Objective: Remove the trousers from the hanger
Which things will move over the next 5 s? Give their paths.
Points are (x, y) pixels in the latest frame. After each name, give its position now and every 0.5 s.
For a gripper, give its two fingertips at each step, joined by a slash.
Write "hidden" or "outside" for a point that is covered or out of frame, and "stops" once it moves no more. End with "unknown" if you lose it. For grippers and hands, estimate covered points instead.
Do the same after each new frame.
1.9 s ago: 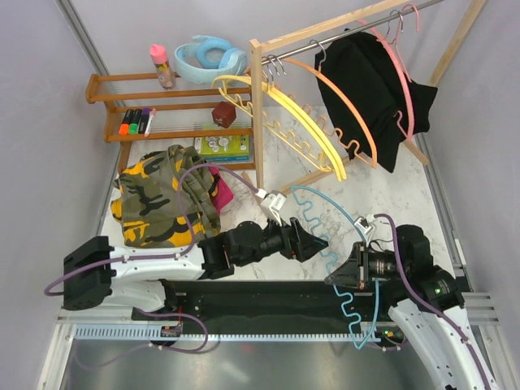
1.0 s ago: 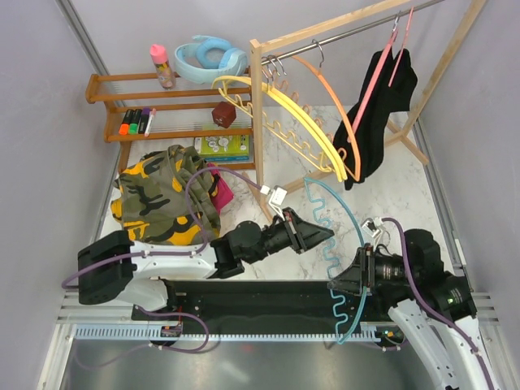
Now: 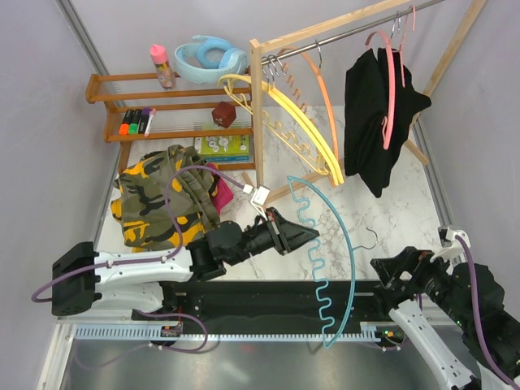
blue wavy hanger: (328, 257) (326, 256) (324, 256) (330, 257) (345, 260) (359, 260) (365, 220) (350, 177) (346, 142) (343, 107) (340, 90)
pink wavy hanger: (385, 88) (388, 84) (391, 80) (383, 71) (388, 74) (387, 70) (388, 76) (388, 78) (385, 79) (382, 81) (380, 82)
black trousers: (372, 124) (373, 121) (374, 118) (362, 104) (374, 114) (365, 105) (369, 113) (364, 103) (362, 105) (360, 109) (359, 111)
black garment: (398, 94) (403, 94) (407, 93) (396, 84) (407, 89) (399, 85) (406, 91) (402, 93) (397, 93) (393, 94) (390, 94)
robot's left gripper: (318, 231)/(318, 231) (313, 229)/(313, 229) (312, 228)/(312, 228) (316, 224)/(316, 224) (326, 226)/(326, 226) (318, 231)/(333, 229) (282, 241)/(300, 239) (271, 239)/(285, 240) (260, 238)/(272, 239) stops
robot's right gripper: (374, 260)/(400, 260) (348, 270)/(366, 267) (334, 279)/(339, 275) (346, 275)/(346, 275) (366, 273)/(366, 273) (380, 261)/(381, 261) (381, 221)/(383, 221) (364, 177)/(365, 177) (370, 122)/(372, 121) (365, 94)/(366, 93) (350, 88)/(351, 88)

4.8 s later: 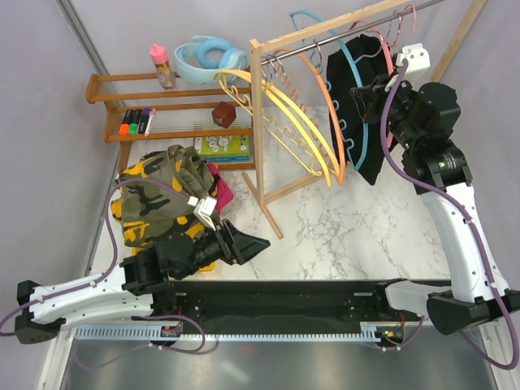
blue wavy hanger: (341, 88) (339, 93) (337, 98) (345, 103) (343, 101) (340, 99) stops
pink wavy hanger: (380, 81) (380, 82) (380, 83) (383, 83) (382, 77) (378, 67) (380, 72) (382, 77) (382, 76) (376, 66) (376, 54)
black trousers: (359, 110) (359, 111) (359, 112) (366, 114) (366, 108) (356, 94) (359, 99) (361, 105) (362, 106) (360, 95) (350, 89)
robot's left gripper: (257, 239)/(269, 241) (258, 239)/(270, 242) (259, 239)/(271, 242) (261, 242)/(273, 245) (266, 244)/(279, 248) (267, 247)/(280, 251) stops
robot's right gripper: (358, 89)/(359, 89) (344, 84)/(346, 84) (334, 88)/(343, 86) (376, 96)/(393, 96) (393, 80)/(412, 82) (392, 91)/(409, 92) (389, 94)/(397, 94) (385, 93)/(388, 93) (379, 94)/(382, 94) (376, 79)/(379, 79) (370, 64)/(372, 65)

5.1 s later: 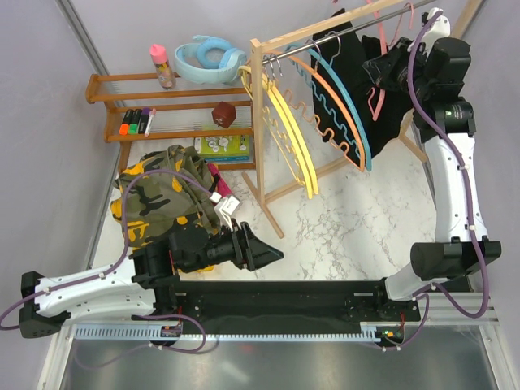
blue wavy hanger: (338, 102) (340, 106) (343, 111) (347, 117) (352, 121) (359, 124) (366, 129) (367, 150) (346, 170) (329, 191) (334, 199)
pink wavy hanger: (376, 53) (366, 83) (366, 108) (367, 133) (370, 148) (377, 146) (383, 146) (383, 169) (376, 180) (380, 193) (384, 208)
black trousers: (348, 88) (351, 122) (352, 145) (353, 168) (357, 181) (365, 179) (371, 181) (364, 205) (359, 215) (361, 225) (361, 242)
wooden clothes rack: (357, 102) (357, 102) (368, 106) (378, 111) (385, 114) stops
orange wavy hanger: (325, 110) (325, 112) (330, 111) (335, 110) (337, 111) (335, 113) (332, 117) (324, 127) (328, 124) (330, 125) (334, 128)
yellow wavy hanger: (281, 130) (281, 130) (289, 127) (297, 124) (301, 123) (299, 125) (297, 128) (296, 134) (298, 136) (296, 135) (303, 135)
yellow wavy hanger: (288, 128) (288, 128) (301, 127) (313, 125) (319, 125) (314, 129) (309, 132) (305, 132) (309, 133) (308, 134) (314, 134)
thin pink wire hanger: (396, 50) (398, 49) (413, 59) (428, 68) (438, 75) (439, 77) (441, 79) stops
black garment: (388, 91) (384, 86) (401, 91) (419, 96) (430, 102) (430, 111) (428, 119) (422, 120) (417, 117) (416, 121) (424, 127)
robot's left gripper: (271, 248)/(283, 253) (274, 251)/(285, 256) (282, 255)/(294, 260) (289, 240)/(301, 249) (287, 237)/(300, 246) (285, 237)/(297, 247) (284, 238)/(296, 248) (285, 239)/(297, 249) (284, 240)/(296, 250) (285, 242)/(297, 254) (325, 287)/(334, 324)
robot's right gripper: (369, 64)/(371, 65) (363, 91)/(365, 91) (367, 139)/(369, 140) (363, 156)/(365, 156) (359, 146)/(360, 146) (369, 126)/(370, 127) (384, 154)/(386, 155) (382, 173)/(384, 174) (378, 192)/(380, 193) (380, 201)/(382, 201) (390, 220)/(392, 220)

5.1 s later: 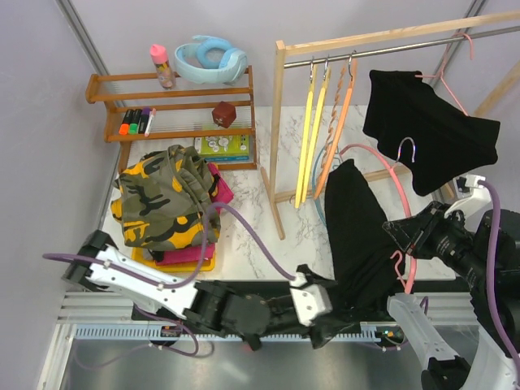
pink wavy hanger: (385, 211) (382, 218) (381, 220) (378, 225) (377, 226) (367, 200) (367, 198) (363, 190) (360, 188) (357, 182) (359, 178)
black trousers: (361, 245) (357, 250) (350, 253) (348, 259) (348, 263) (319, 246) (200, 252) (240, 214) (204, 184) (182, 172) (178, 182)
orange wavy hanger: (335, 128) (340, 128) (341, 126) (347, 131) (345, 127) (352, 130) (336, 127) (330, 127) (326, 126) (324, 124) (330, 124)
yellow wavy hanger: (305, 135) (304, 136) (303, 136) (310, 136) (306, 136) (310, 136) (307, 136) (302, 136) (295, 134) (285, 129) (289, 129)
yellow wavy hanger: (316, 134) (314, 135) (317, 135) (323, 135) (324, 134) (326, 133) (318, 134) (312, 135) (305, 131) (300, 127) (304, 127)
robot's left gripper: (338, 281)/(353, 320) (359, 246)/(381, 278) (371, 246)/(376, 253) (368, 258)/(368, 258) (360, 261)/(360, 261) (287, 258)/(287, 258) (214, 208)/(214, 208) (206, 181)/(206, 181) (174, 134)/(174, 134) (131, 157)/(131, 157) (117, 182)/(126, 173)
robot's right gripper: (387, 223)/(389, 223) (383, 231)/(385, 231) (382, 234)/(384, 234) (385, 236)/(387, 236) (388, 236)/(390, 237) (391, 227)/(394, 228) (389, 219)/(390, 219) (384, 212)/(386, 212) (381, 210)/(383, 211) (383, 204)/(385, 205) (383, 198)/(385, 198)

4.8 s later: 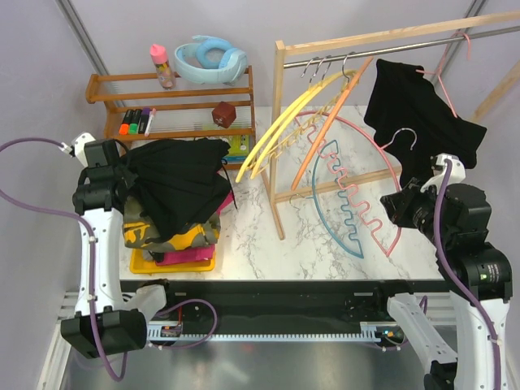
pink wavy hanger: (357, 177) (362, 178) (363, 187) (354, 200) (347, 207) (345, 208) (349, 209) (356, 214) (361, 209) (366, 195) (372, 177)
orange wavy hanger: (330, 124) (329, 126) (330, 127) (334, 127) (342, 128) (348, 128) (351, 127) (353, 126) (353, 124) (351, 121) (346, 116)
yellow wavy hanger: (286, 127) (294, 133) (302, 136) (305, 136) (308, 136) (312, 136) (315, 135) (319, 132) (320, 129) (319, 126) (315, 122)
yellow wavy hanger: (302, 125) (308, 131) (312, 134) (318, 134) (324, 134) (327, 134) (327, 132) (329, 128) (330, 126) (329, 123) (327, 120)
robot's left gripper: (121, 180)/(121, 180) (108, 176)/(132, 154) (173, 157)/(191, 152) (250, 228)/(261, 234) (313, 238)/(327, 241) (341, 218)/(350, 216) (356, 213)/(356, 213) (360, 216)/(360, 216) (361, 216)/(361, 215) (335, 228)/(339, 214) (313, 230)/(321, 226)
robot's right gripper: (384, 198)/(386, 198) (389, 195)/(391, 195) (395, 207)/(397, 208) (377, 214)/(379, 215) (369, 227)/(371, 227) (368, 229)/(370, 229) (365, 233)/(378, 236) (365, 241)/(377, 245) (377, 248)/(377, 248) (392, 225)/(393, 226) (386, 191)/(388, 191)

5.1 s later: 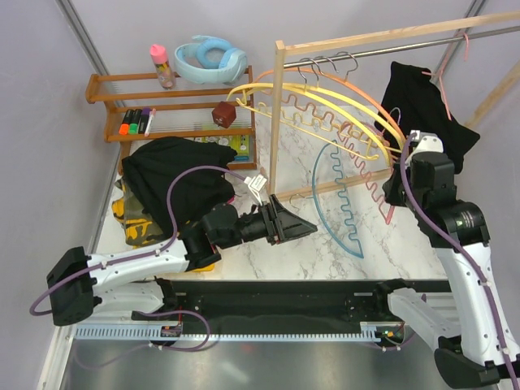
pink wavy hanger: (375, 169) (404, 164) (405, 150) (404, 129) (400, 110) (404, 118) (400, 93) (396, 79) (397, 87) (398, 99) (400, 112)
orange wavy hanger: (343, 114) (344, 112) (346, 112) (346, 112) (344, 112) (335, 114) (338, 116) (337, 124) (341, 126) (337, 129) (334, 131)
yellow wavy hanger: (312, 120) (310, 119) (310, 119) (312, 119) (311, 120) (303, 116) (312, 119) (317, 126) (317, 127) (315, 131) (314, 134)
yellow wavy hanger: (325, 119) (323, 119) (322, 117) (323, 117) (322, 120) (314, 116) (320, 119) (324, 124) (325, 127) (325, 130) (325, 133)
thin pink wire hanger: (443, 83) (448, 80) (460, 76) (459, 78) (457, 78) (458, 77) (458, 78) (458, 76) (457, 73) (458, 75) (459, 78)
black garment: (424, 120) (432, 119) (448, 114) (432, 117) (428, 129) (438, 121) (427, 130) (426, 125) stops
robot's left gripper: (309, 230)/(316, 227) (305, 233)/(313, 232) (303, 235)/(311, 235) (305, 241)/(313, 242) (312, 240)/(319, 240) (312, 242)/(320, 242) (312, 242)/(320, 243) (312, 242)/(320, 243) (313, 242)/(320, 242) (313, 242)/(320, 242) (307, 243)/(317, 245)
robot's right gripper: (389, 186)/(390, 186) (414, 184)/(415, 184) (416, 169)/(417, 169) (415, 155)/(416, 155) (422, 129)/(423, 129) (423, 145)/(424, 145) (424, 119)/(426, 119) (424, 107)/(426, 107) (423, 116)/(425, 116) (420, 131)/(421, 131) (409, 143)/(438, 149)

